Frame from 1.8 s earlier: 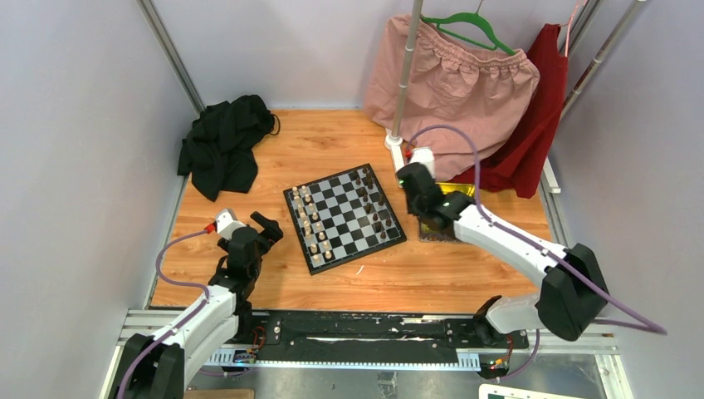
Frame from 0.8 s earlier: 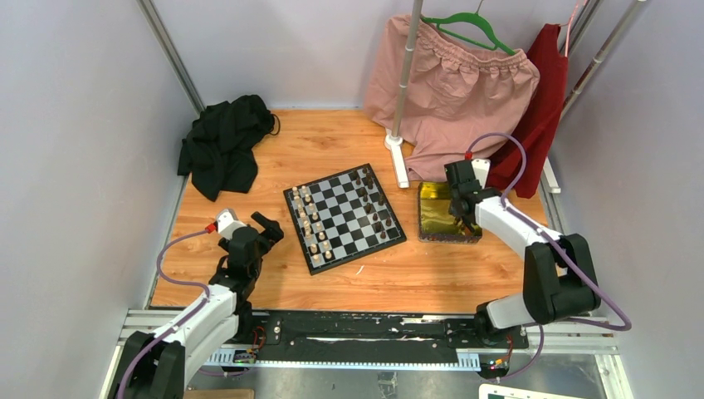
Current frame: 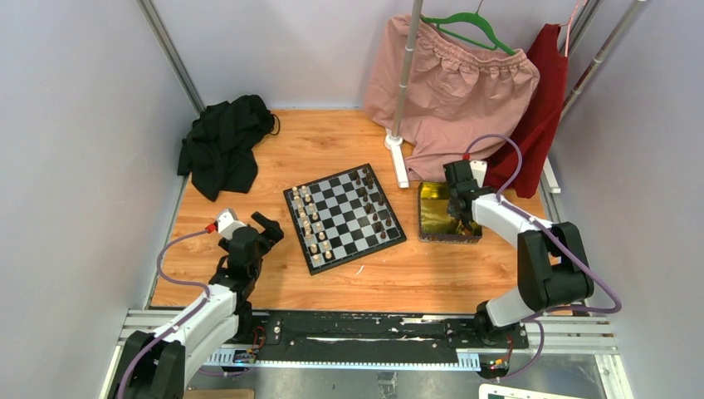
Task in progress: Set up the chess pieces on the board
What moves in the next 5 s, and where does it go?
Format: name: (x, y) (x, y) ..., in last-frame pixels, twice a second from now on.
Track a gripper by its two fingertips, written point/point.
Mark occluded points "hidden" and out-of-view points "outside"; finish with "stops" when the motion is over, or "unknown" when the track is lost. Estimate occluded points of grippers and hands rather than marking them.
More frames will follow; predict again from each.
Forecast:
dark chess piece: (462, 227) (463, 224) hidden hidden hidden (384, 213) stops
robot's right gripper: (462, 212)/(462, 212) (460, 205)/(460, 205) (441, 196)/(441, 196) (404, 195)/(404, 195) (388, 205)/(388, 205) (385, 207)/(385, 207) (383, 206)/(385, 205) (380, 208)/(386, 205) (399, 187)/(411, 183) (449, 198)/(468, 201) (459, 206)/(477, 212)

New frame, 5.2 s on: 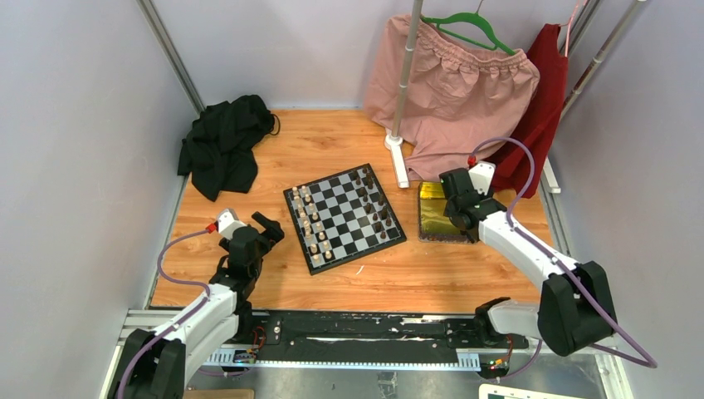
robot's right gripper: (459, 208)/(476, 214) (458, 215)/(475, 220) (461, 219)/(470, 222) (465, 220)/(467, 221) (463, 211)/(465, 212) (442, 188)/(444, 188) (406, 174)/(408, 173) (383, 177)/(385, 176) (373, 184)/(375, 183) stops

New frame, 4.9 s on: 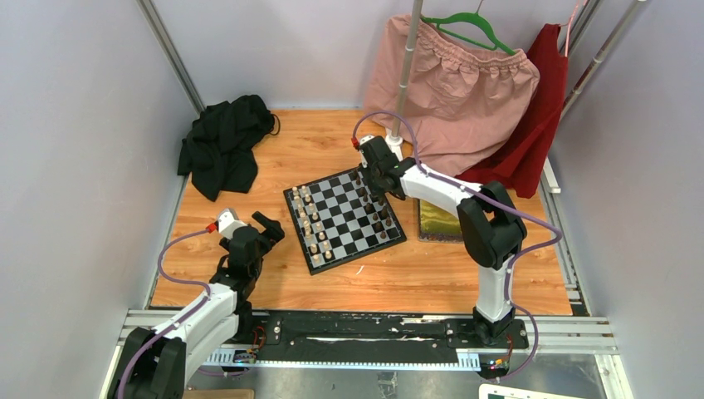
robot's right gripper: (374, 189)/(376, 188) (373, 190)/(376, 188) (371, 191)/(377, 187) (369, 191)/(377, 186) (386, 171)/(397, 167) (449, 194)/(462, 197) (461, 199)/(472, 204) (463, 203)/(473, 208) (464, 206)/(473, 211) stops

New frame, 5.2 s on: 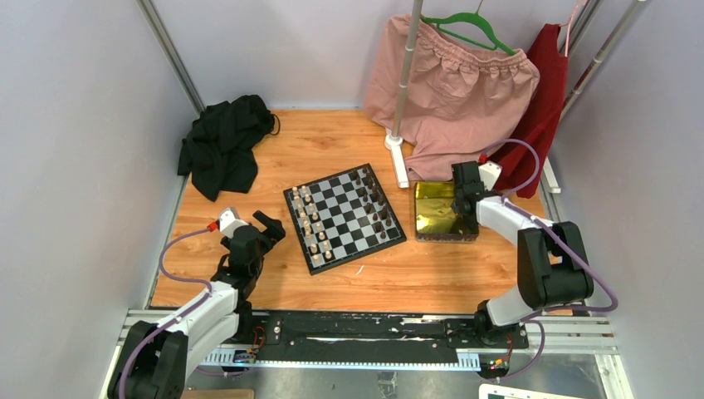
robot's right gripper: (464, 207)/(467, 209) (461, 203)/(464, 204) (432, 201)/(435, 201) (407, 212)/(411, 211) (397, 229)/(400, 227) (395, 230)/(398, 229) (393, 230)/(396, 229) (392, 229)/(394, 228) stops

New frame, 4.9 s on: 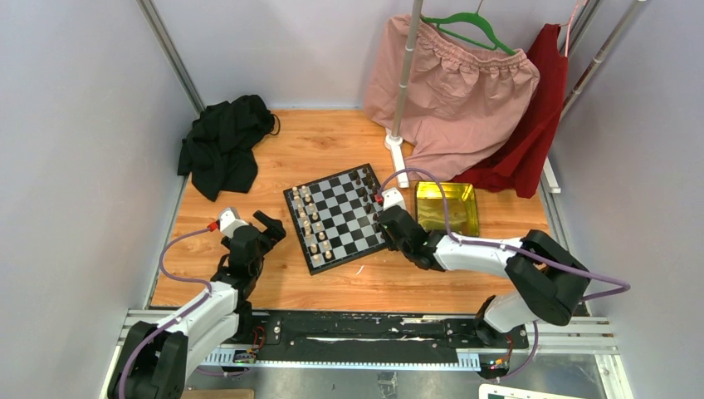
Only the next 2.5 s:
robot's left gripper: (257, 237)/(279, 220) (257, 237)/(279, 220) (257, 237)/(279, 220) (256, 233)/(278, 216) (245, 208)/(272, 193) (244, 190)/(273, 179)
robot's right gripper: (388, 233)/(396, 229) (392, 226)/(401, 222) (395, 201)/(406, 198) (379, 166)/(394, 161) (410, 162)/(426, 158) (436, 155)/(454, 152)

